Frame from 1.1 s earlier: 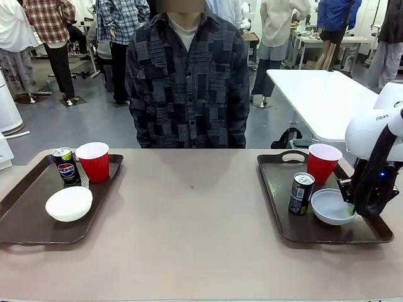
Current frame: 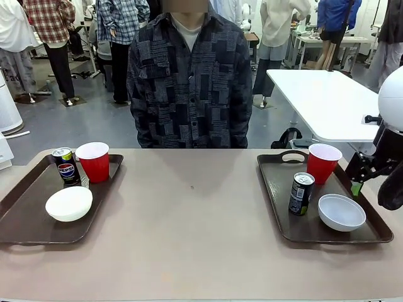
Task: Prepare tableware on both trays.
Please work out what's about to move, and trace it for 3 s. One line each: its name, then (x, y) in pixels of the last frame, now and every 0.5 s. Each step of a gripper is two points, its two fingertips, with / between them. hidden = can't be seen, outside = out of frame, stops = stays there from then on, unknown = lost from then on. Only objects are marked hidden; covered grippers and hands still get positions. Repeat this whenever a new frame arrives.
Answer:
robot's right gripper: (400, 197)/(357, 194) (402, 199)/(358, 195) (402, 200)/(358, 196) (398, 197)/(356, 190) outside outside outside

